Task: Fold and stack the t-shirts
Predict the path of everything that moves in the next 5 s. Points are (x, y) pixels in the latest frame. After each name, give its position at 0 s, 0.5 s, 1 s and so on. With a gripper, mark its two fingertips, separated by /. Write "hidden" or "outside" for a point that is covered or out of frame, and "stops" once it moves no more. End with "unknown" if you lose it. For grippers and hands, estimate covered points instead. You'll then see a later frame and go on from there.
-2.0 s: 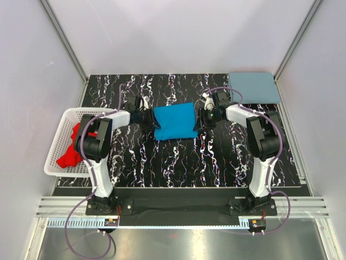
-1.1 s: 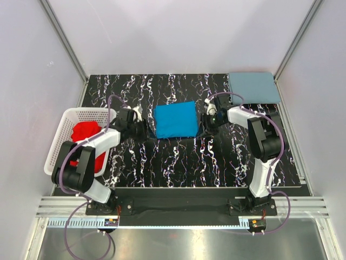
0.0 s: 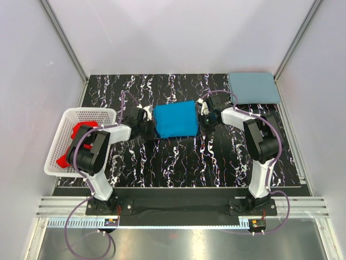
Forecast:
robot's left gripper: (160, 137)/(160, 137) (156, 135)/(156, 135) (154, 137)/(154, 137) (151, 129)/(158, 128) (158, 128)/(163, 126) (151, 121)/(157, 118) (158, 127)/(164, 125) (152, 134)/(159, 133) (148, 131)/(156, 129) (150, 128)/(158, 126) (150, 126)/(158, 125)
robot's right gripper: (198, 136)/(198, 136) (200, 135)/(200, 135) (199, 137)/(199, 137) (197, 140)/(205, 139) (194, 119)/(202, 119) (191, 125)/(193, 126) (191, 123)/(197, 126) (190, 112)/(192, 113) (189, 110)/(195, 112) (189, 103)/(197, 106) (187, 104)/(197, 107)

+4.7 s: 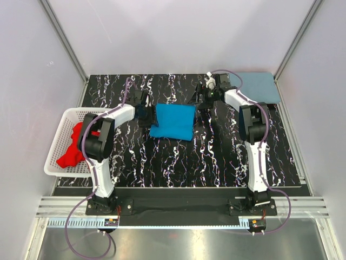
bright blue folded t-shirt: (174, 122) (174, 122) (174, 122) (174, 122) (177, 120) (187, 116) (202, 110) (216, 104) (229, 98) (240, 93) (247, 86)
robot's left gripper: (150, 127)/(158, 126) (150, 126)/(158, 125) (149, 126)/(157, 124) (149, 126)/(157, 124) (142, 121)/(151, 119) (137, 131)/(146, 131) (138, 130)/(148, 131) (139, 131)/(148, 131) (139, 131)/(149, 131) stops
robot's right gripper: (189, 104)/(198, 108) (187, 106)/(196, 108) (186, 108)/(194, 109) (190, 111)/(194, 113) (194, 114)/(194, 114) (206, 104)/(206, 104) (219, 97)/(219, 97) (230, 89)/(230, 89) (242, 81)/(242, 81) (250, 77)/(250, 77) (255, 68)/(255, 68)

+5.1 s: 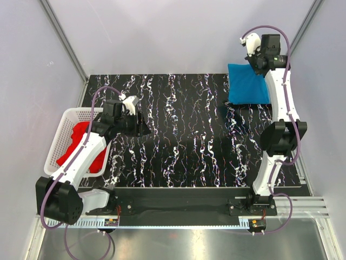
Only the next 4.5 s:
bright blue folded t-shirt: (249, 84) (255, 86) stops
robot's left gripper: (142, 131)/(151, 132) (142, 131)/(151, 132) (144, 133)/(152, 134) (142, 131)/(151, 132) (142, 131)/(151, 132) (143, 132)/(152, 132) (144, 129)/(153, 130) (139, 110)/(153, 113) (136, 112)/(149, 117) (134, 121)/(147, 126)
robot's right gripper: (259, 68)/(259, 68) (266, 67)/(266, 67) (262, 69)/(274, 64) (264, 64)/(265, 63) (268, 77)/(268, 77) (272, 75)/(272, 75) (273, 59)/(283, 62) (231, 81)/(246, 87) (237, 116)/(252, 122) (239, 122)/(254, 129)

